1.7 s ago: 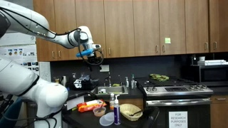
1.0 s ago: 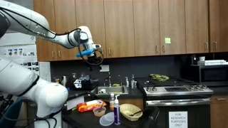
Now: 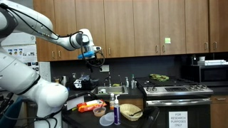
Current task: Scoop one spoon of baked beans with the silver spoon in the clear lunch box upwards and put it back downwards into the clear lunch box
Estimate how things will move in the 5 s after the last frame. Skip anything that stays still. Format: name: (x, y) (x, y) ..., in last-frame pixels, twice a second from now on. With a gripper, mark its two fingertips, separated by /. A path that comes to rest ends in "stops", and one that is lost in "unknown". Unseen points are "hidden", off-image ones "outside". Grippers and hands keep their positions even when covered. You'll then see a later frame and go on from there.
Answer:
gripper: (101, 71)/(93, 73) (103, 74)/(94, 76) (103, 80)/(94, 81) (102, 86)/(94, 87) (101, 93)/(93, 93) (102, 97)/(94, 97) (103, 100)/(95, 100) (105, 101)/(97, 101) (107, 103)/(99, 102) stops

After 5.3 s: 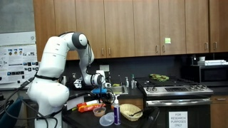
gripper: (108, 103)/(100, 103) (107, 103)/(100, 103) (107, 104)/(100, 104) (106, 104)/(100, 104) (106, 105)/(101, 105) (105, 106)/(101, 105) (104, 106)/(102, 106) (104, 105)/(102, 105) (104, 102)/(103, 102) stops

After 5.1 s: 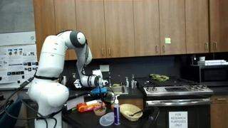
gripper: (104, 101)/(103, 101) (103, 102)/(102, 102) (103, 103)/(102, 104) (104, 105)/(103, 105) (104, 105)/(102, 106) (103, 106)/(102, 107) (103, 107)/(102, 108) (102, 107)/(101, 108) (101, 108)/(100, 108) (101, 107)/(99, 107) (101, 105)/(100, 106)

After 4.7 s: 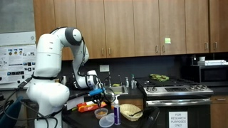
silver spoon: (100, 106) (100, 105) (101, 103) (100, 101) (100, 100) (100, 99) (99, 99) (99, 99) (98, 100) (97, 101) (98, 103)
gripper: (101, 106)/(99, 107) (101, 105)/(100, 105) (101, 102)/(100, 103) (101, 100)/(100, 100) (101, 99)/(99, 99) (101, 98)/(99, 99) (101, 98)/(99, 99) (100, 99)/(99, 99) (100, 99)/(98, 99) (98, 100)/(97, 100) (98, 100)/(97, 101)

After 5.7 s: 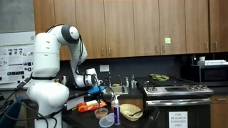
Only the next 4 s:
gripper: (100, 102)/(99, 103) (100, 103)/(98, 104) (100, 103)/(99, 103) (102, 102)/(98, 103) (102, 102)/(98, 103) (102, 102)/(97, 103) (104, 99)/(95, 101) (102, 98)/(93, 100) (99, 97)/(90, 98)

